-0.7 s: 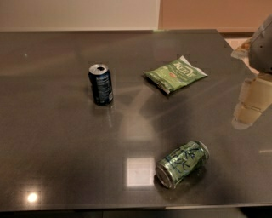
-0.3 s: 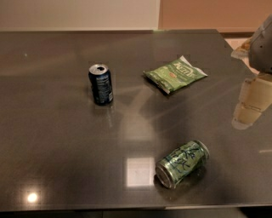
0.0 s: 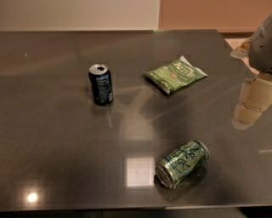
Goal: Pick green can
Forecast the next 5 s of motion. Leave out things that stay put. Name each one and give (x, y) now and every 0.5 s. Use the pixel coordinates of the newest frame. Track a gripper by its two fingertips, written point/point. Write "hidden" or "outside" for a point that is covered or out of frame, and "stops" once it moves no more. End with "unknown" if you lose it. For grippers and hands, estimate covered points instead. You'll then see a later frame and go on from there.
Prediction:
green soda can: (182, 164) (182, 164) (182, 164) (182, 164) (182, 164) (182, 164) (182, 164) (182, 164) (182, 166) (182, 165) (181, 155)
robot gripper: (231, 55)/(239, 128) (217, 61)/(236, 138) (201, 70)/(229, 148) (186, 81)/(222, 158) (176, 95)/(218, 169) (171, 108)/(217, 181) (169, 119)/(216, 192) (168, 130)/(212, 199) (171, 145)/(201, 192) (174, 151)/(194, 182) (174, 141)/(193, 172)

